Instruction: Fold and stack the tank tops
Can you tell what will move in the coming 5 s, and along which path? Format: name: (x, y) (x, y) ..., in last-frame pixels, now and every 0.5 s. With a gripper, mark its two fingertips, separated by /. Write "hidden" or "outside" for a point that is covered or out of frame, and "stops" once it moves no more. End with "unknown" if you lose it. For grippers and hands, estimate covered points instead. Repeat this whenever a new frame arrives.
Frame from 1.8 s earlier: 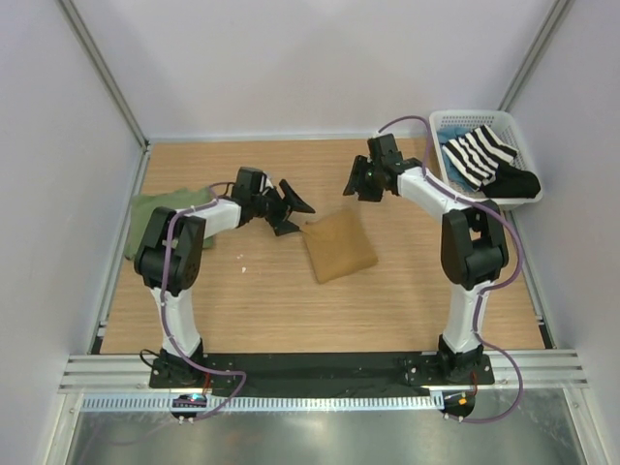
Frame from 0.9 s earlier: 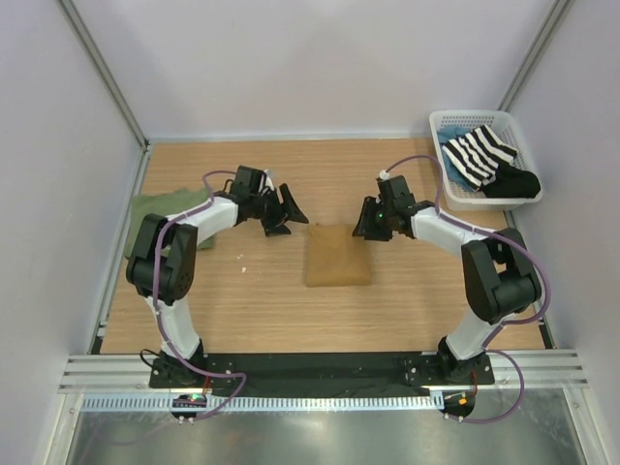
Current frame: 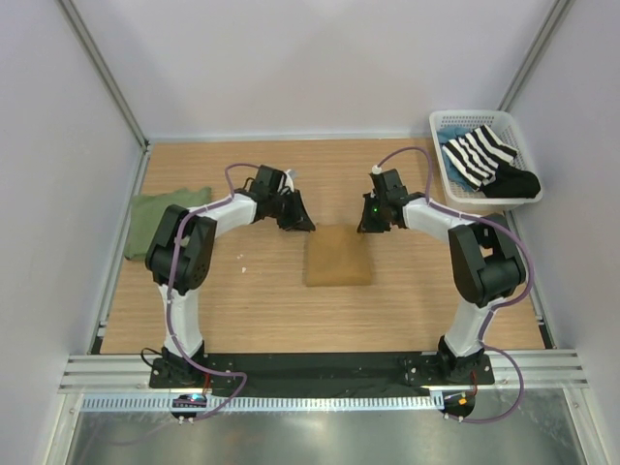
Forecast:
robot's left gripper: (312, 229)/(314, 228) (315, 223)/(315, 222) (318, 226)/(322, 224) (310, 215)/(322, 211) (325, 266)/(332, 264) (322, 275)/(328, 272) (322, 251)/(329, 249) (295, 235)/(302, 232) (294, 242)/(300, 239) (288, 253)/(301, 246) (281, 256)/(306, 244)
robot's right gripper: (360, 230)/(360, 230) (366, 222)/(367, 222) (373, 236)/(377, 236) (374, 225)/(380, 227) (355, 271)/(356, 272) (369, 278)/(369, 278) (354, 257)/(355, 257) (333, 266)/(334, 267) (335, 256)/(336, 257) (334, 233)/(335, 234) (338, 219)/(348, 226)

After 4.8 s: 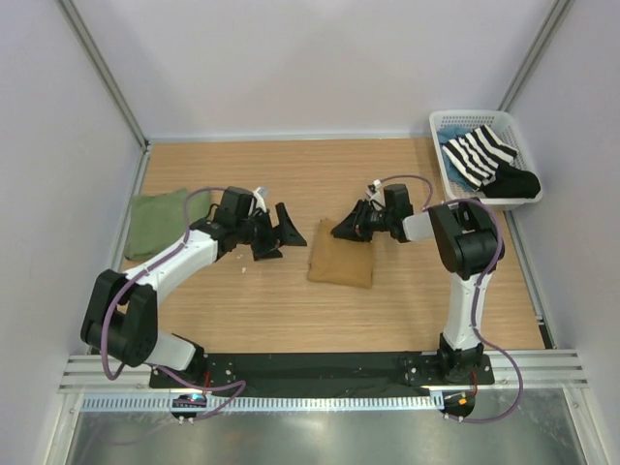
green tank top: (170, 223) (170, 223) (170, 223) (170, 223) (245, 230) (249, 231) stops
robot's left gripper: (283, 254)/(306, 243) (250, 242)/(278, 229) (192, 220)/(218, 215) (202, 224)/(204, 224) (273, 231)/(288, 231) (289, 239)/(315, 236) (307, 258)/(332, 254) (311, 255)/(333, 250) (308, 256)/(331, 249) (319, 253)/(325, 251) (319, 248)/(319, 248)
robot's right gripper: (333, 232)/(335, 235) (358, 221)/(373, 227) (376, 262)/(393, 268) (376, 266)/(394, 272) (377, 266)/(394, 272) (375, 267)/(391, 273) (366, 256)/(379, 262) (371, 249)/(386, 255) (364, 251)/(375, 256) (363, 250)/(366, 251) (359, 244)/(360, 245)

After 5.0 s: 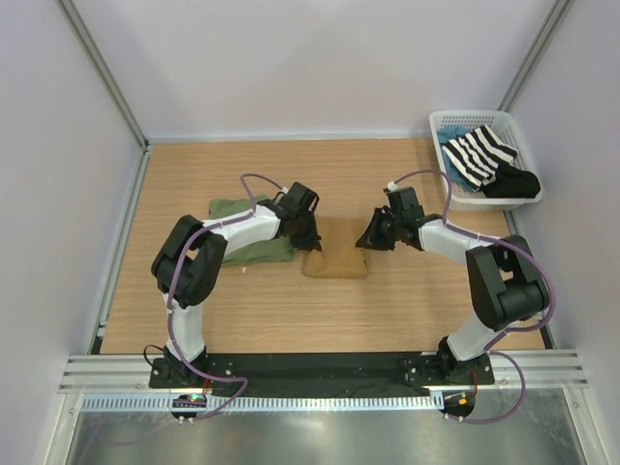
tan tank top: (336, 248) (323, 209) (283, 180) (254, 198) (253, 217) (255, 230) (258, 234) (260, 238) stops
robot's left gripper: (319, 248)/(319, 248) (303, 206)/(304, 206) (261, 177)/(261, 176) (237, 191)/(238, 191) (236, 213)/(237, 213) (237, 230)/(238, 230) (238, 233)/(239, 232) (214, 245)/(234, 234) (232, 220)/(241, 213) (231, 240)/(244, 230) (245, 242)/(276, 231)
robot's right gripper: (359, 244)/(360, 244) (346, 208)/(346, 209) (306, 180)/(307, 180) (275, 198)/(275, 198) (271, 209)/(272, 209) (276, 225)/(276, 225) (279, 225)/(279, 225) (281, 235)/(294, 238) (274, 219)/(275, 220) (290, 243)/(296, 244) (345, 233)/(367, 233)

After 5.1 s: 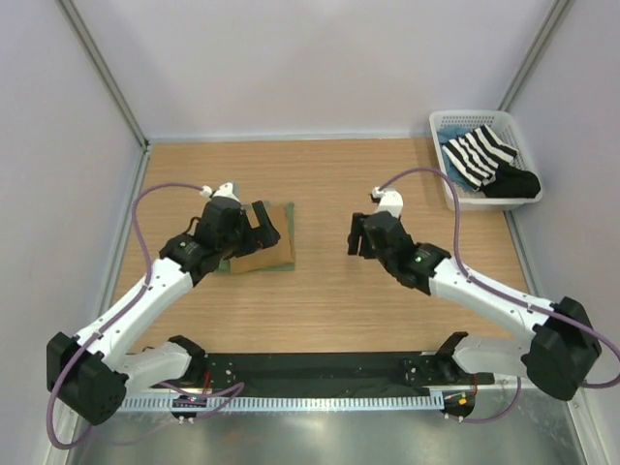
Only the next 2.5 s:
tan tank top: (261, 238) (261, 238) (261, 238) (235, 208) (229, 201) (229, 201)
green tank top: (250, 237) (250, 237) (250, 237) (228, 208) (223, 201) (223, 201)
robot's left gripper: (247, 244)/(278, 234) (270, 271)/(302, 269) (260, 270)/(291, 269) (232, 236)/(262, 227) (230, 263)/(262, 256) (220, 269)/(251, 263)
robot's right gripper: (350, 238)/(372, 238) (375, 258)/(405, 260) (376, 256)/(406, 258) (376, 256)/(406, 258) (371, 258)/(401, 258) (371, 257)/(401, 257)

